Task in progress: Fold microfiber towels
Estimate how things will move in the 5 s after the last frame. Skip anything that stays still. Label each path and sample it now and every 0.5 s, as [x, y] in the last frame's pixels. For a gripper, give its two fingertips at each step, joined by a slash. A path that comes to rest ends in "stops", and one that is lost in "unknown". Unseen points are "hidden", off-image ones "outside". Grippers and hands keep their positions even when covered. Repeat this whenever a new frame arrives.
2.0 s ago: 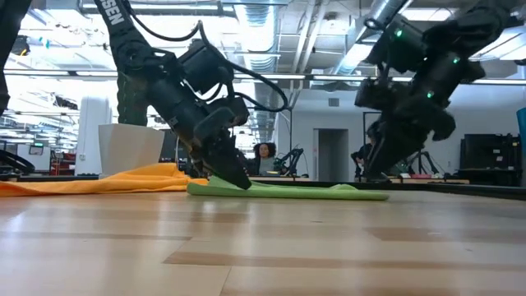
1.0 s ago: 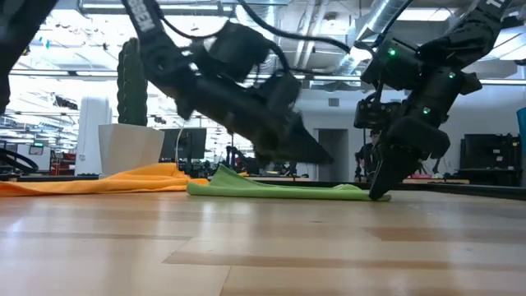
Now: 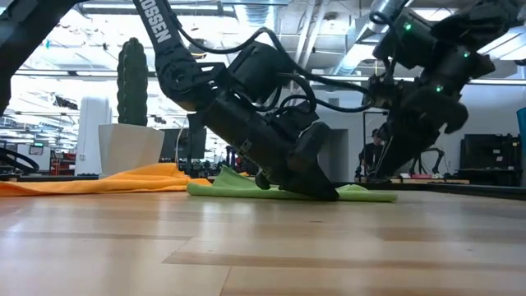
robot's left gripper: [333, 200]/[333, 200] [345, 175]/[345, 175] [326, 188]/[326, 188] [325, 204]/[325, 204] [325, 203]/[325, 203] [307, 151]/[307, 151] [262, 186]/[262, 186] stops
robot's right gripper: [380, 177]/[377, 178] [389, 203]/[384, 202] [384, 202]/[383, 202] [375, 195]/[374, 195] [341, 169]/[341, 169] [328, 158]/[327, 158] [319, 154]/[319, 154] [297, 171]/[297, 171] [294, 172]/[292, 172] [285, 184]/[284, 184] [291, 181]/[287, 180]

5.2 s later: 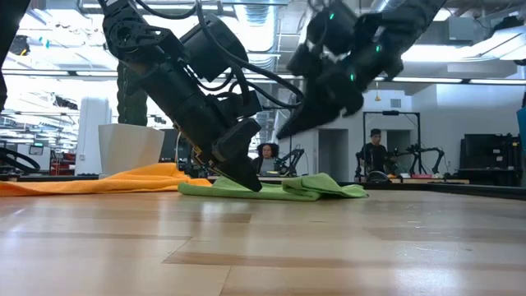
green microfiber towel: [275, 187] [275, 187] [275, 187] [279, 187] [284, 187] [267, 185] [257, 186] stops
robot's left gripper: [259, 188]/[259, 188] [259, 188]/[259, 188] [258, 189]/[258, 189] [258, 189]/[258, 189] [258, 189]/[258, 189] [258, 189]/[258, 189] [257, 190]/[257, 190] [260, 174]/[260, 174] [247, 143]/[247, 143] [235, 119]/[235, 119] [223, 113]/[223, 113]
robot's right gripper: [280, 139]/[277, 139] [359, 170]/[359, 169] [362, 197]/[361, 195] [351, 178]/[351, 178] [327, 166]/[327, 166] [300, 173]/[300, 173] [293, 173]/[294, 173] [284, 132]/[287, 135] [285, 147]/[285, 152] [265, 188]/[265, 189] [257, 125]/[258, 127]

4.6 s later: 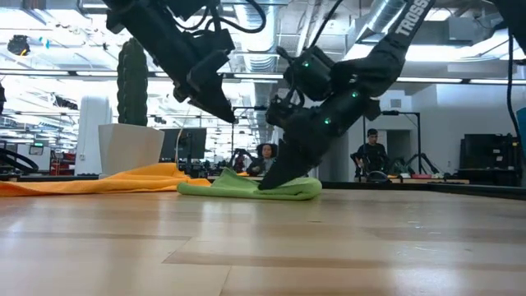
green microfiber towel: [253, 187] [253, 187] [253, 187] [251, 187] [251, 187] [253, 187] [255, 186] [256, 185] [258, 182] stops
robot's left gripper: [233, 120]/[233, 120] [216, 117]/[216, 117] [199, 145]/[199, 145] [180, 178]/[182, 177] [174, 200]/[182, 197] [190, 196]/[191, 196] [195, 191]/[196, 191] [207, 177]/[207, 177] [233, 150]/[233, 150] [239, 129]/[239, 129] [239, 129]/[239, 129]
robot's right gripper: [261, 189]/[261, 190] [269, 131]/[271, 132] [294, 180]/[297, 181] [285, 142]/[288, 144] [289, 120]/[292, 123] [278, 156]/[279, 158] [273, 198]/[273, 198] [270, 157]/[270, 157] [273, 197]/[274, 197] [266, 159]/[266, 160] [252, 174]/[253, 174]

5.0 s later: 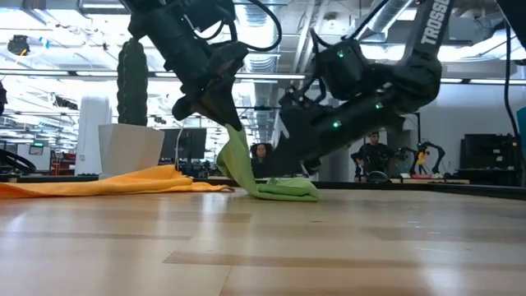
green microfiber towel: [261, 179] [261, 181] [262, 182] [270, 182] [283, 183] [286, 181] [287, 185] stops
robot's left gripper: [239, 129]/[239, 129] [239, 129]/[239, 129] [246, 151]/[246, 151] [266, 154]/[266, 154] [294, 163]/[294, 163] [307, 149]/[307, 148] [306, 174]/[306, 174] [322, 168]/[323, 168] [323, 168]/[331, 159] [289, 149]/[299, 134] [293, 170]/[298, 166]
robot's right gripper: [252, 174]/[253, 174] [242, 193]/[243, 193] [273, 139]/[274, 139] [325, 134]/[325, 135] [334, 156]/[335, 156] [330, 173]/[331, 173] [325, 196]/[325, 196] stops

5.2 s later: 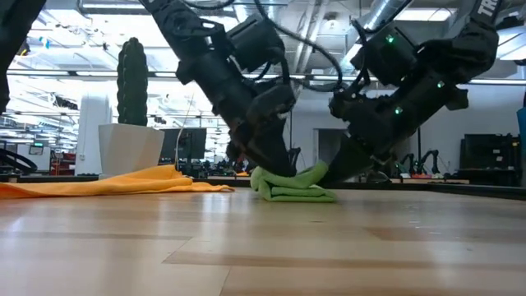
robot's left gripper: [288, 177]/[292, 175] [291, 176]/[295, 174] [284, 174]/[287, 172] [231, 170]/[233, 169] [250, 193]/[250, 193] [291, 143]/[291, 143] [270, 129]/[270, 129] [266, 160]/[266, 160] [267, 186]/[267, 186] [268, 172]/[268, 172] [274, 162]/[274, 162]
robot's right gripper: [321, 185]/[322, 185] [317, 140]/[317, 141] [319, 199]/[319, 199] [317, 201]/[317, 201] [316, 200]/[316, 200] [315, 199]/[315, 199] [309, 175]/[309, 176] [302, 170]/[303, 170] [306, 168]/[307, 168] [291, 138]/[291, 138] [289, 192]/[289, 193]

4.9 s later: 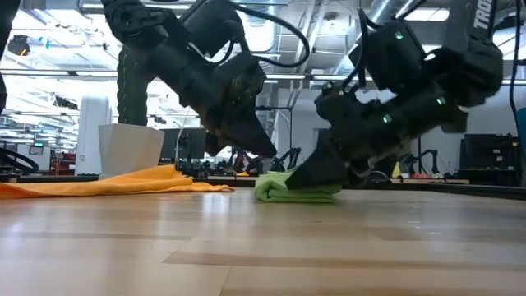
robot's left gripper: [275, 153]/[275, 153] [274, 175]/[274, 175] [280, 190]/[280, 190] [277, 193]/[277, 193] [276, 194]/[276, 194] [276, 194]/[276, 194] [275, 194]/[275, 194] [293, 150]/[293, 150] [281, 145]/[281, 145] [275, 187]/[275, 187] [297, 163]/[297, 163]
robot's right gripper: [287, 184]/[288, 184] [292, 181]/[292, 181] [291, 166]/[291, 166] [292, 169]/[293, 170] [300, 181]/[301, 181] [294, 147]/[295, 147] [303, 188]/[304, 188] [301, 120]/[301, 120] [304, 149]/[304, 149] [309, 184]/[310, 185] [332, 128]/[332, 129]

